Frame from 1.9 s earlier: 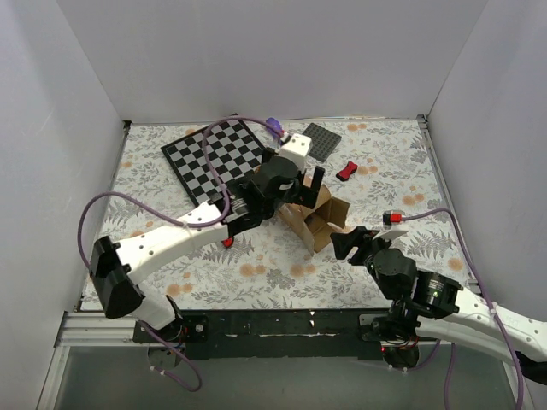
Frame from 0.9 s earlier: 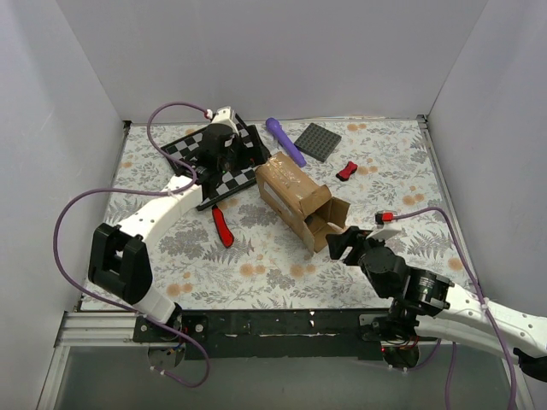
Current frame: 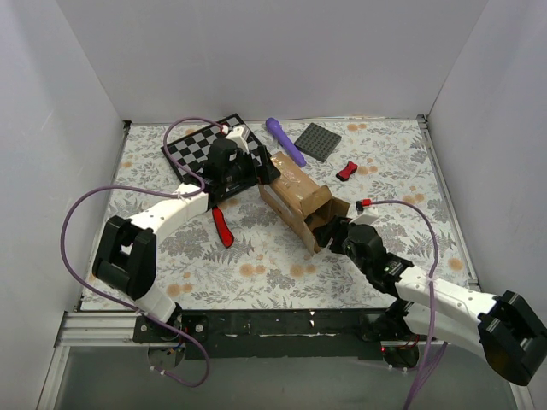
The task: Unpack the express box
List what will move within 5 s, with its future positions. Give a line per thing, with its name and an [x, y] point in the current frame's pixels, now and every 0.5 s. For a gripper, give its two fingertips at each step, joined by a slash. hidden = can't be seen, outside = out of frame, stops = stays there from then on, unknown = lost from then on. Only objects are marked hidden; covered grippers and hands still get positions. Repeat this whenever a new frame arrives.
robot's right gripper: [315, 228]/[331, 232] [309, 220]/[321, 226] [304, 215]/[314, 221] [300, 213]/[308, 218] [299, 213]/[300, 213] [307, 207]/[307, 207] [301, 219]/[309, 220] [294, 213]/[307, 217] [295, 214]/[304, 219] stops

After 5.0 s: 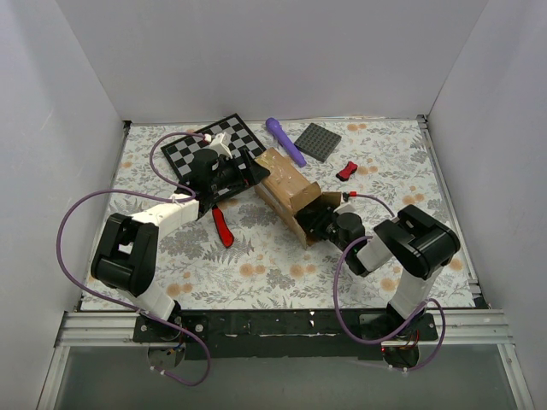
robot's right gripper: [297, 216]/[301, 218] [299, 208]/[307, 214] [298, 211]/[303, 215] [298, 210]/[304, 215] [300, 210]/[304, 213] [313, 216]/[313, 216] [303, 212]/[308, 214] [300, 206]/[309, 212] [302, 207]/[308, 213] [302, 208]/[306, 211] [306, 211]/[310, 215]

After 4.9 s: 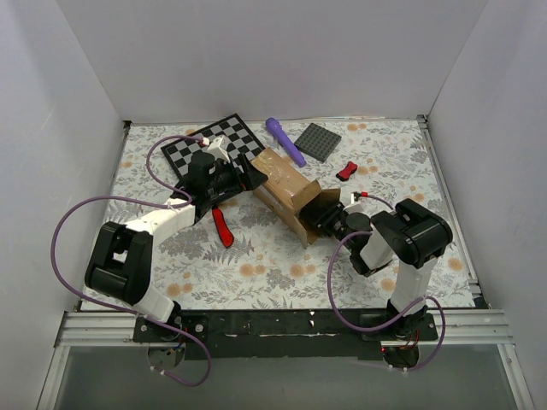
robot's right gripper: [304, 209]/[308, 213] [317, 227]/[317, 227] [318, 227]/[322, 231] [307, 210]/[314, 216] [305, 207]/[310, 214] [305, 207]/[308, 210] [307, 207]/[309, 210] [313, 211]/[314, 213] [323, 231]/[324, 232] [324, 219]/[328, 224] [318, 202]/[325, 207]

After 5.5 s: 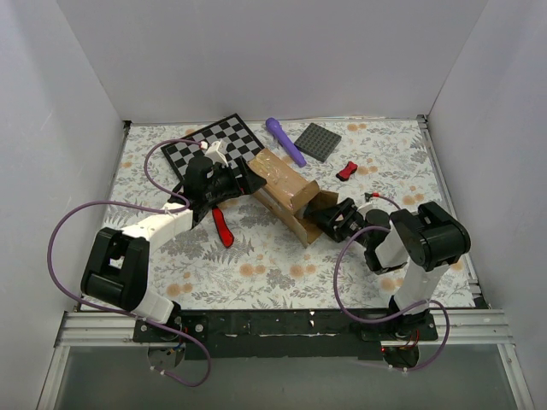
robot's right gripper: [312, 212]/[318, 222] [310, 208]/[315, 217] [309, 205]/[313, 215] [310, 205]/[312, 212] [310, 204]/[312, 214] [308, 203]/[309, 209] [308, 203]/[309, 209] [312, 205]/[313, 211] [327, 218]/[327, 219] [330, 216]/[332, 225] [319, 201]/[322, 215]

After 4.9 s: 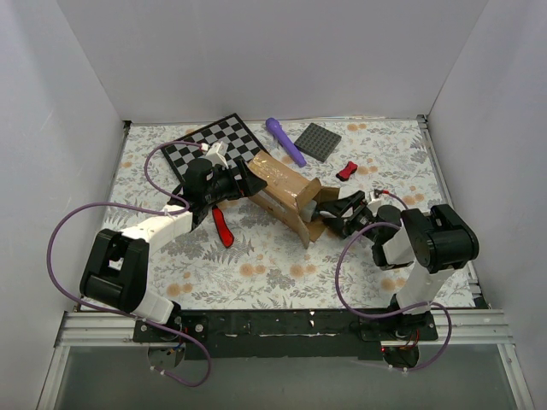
brown cardboard box: [291, 196] [291, 196] [291, 196] [291, 196] [291, 196] [291, 196] [291, 196] [290, 196] [288, 195] [291, 197] [299, 205]
robot's left gripper: [247, 187]/[266, 183] [247, 187]/[266, 183] [247, 187]/[266, 183] [247, 187]/[266, 183] [247, 187]/[266, 183] [247, 187]/[266, 183] [247, 187]/[266, 183] [245, 185]/[265, 181] [231, 163]/[253, 154] [229, 165]/[248, 152] [247, 177]/[265, 168]
robot's right gripper: [321, 203]/[324, 217] [313, 198]/[317, 211] [313, 205]/[318, 216] [313, 210]/[317, 220] [312, 207]/[315, 216] [313, 207]/[313, 207] [314, 214]/[314, 214] [323, 187]/[333, 183] [327, 179]/[345, 174] [330, 201]/[347, 196] [332, 204]/[351, 201]

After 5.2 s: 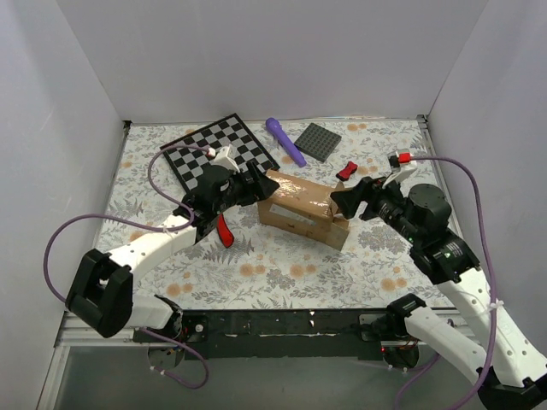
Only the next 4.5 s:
brown cardboard box: [303, 208] [305, 209] [305, 209] [305, 208] [307, 209] [308, 210] [308, 210] [308, 211] [308, 212] [288, 192]
robot's left gripper: [260, 189]/[278, 184] [241, 174]/[265, 168] [253, 191]/[275, 189] [261, 188]/[267, 188] [265, 188]/[266, 188] [251, 175]/[257, 175] [255, 186]/[271, 180] [266, 189]/[273, 187] [269, 190]/[271, 190] [259, 166]/[261, 165]
robot's right gripper: [332, 192]/[352, 187] [342, 203]/[361, 200] [340, 206]/[359, 203] [337, 204]/[356, 200] [337, 203]/[356, 199] [335, 200]/[354, 194] stops

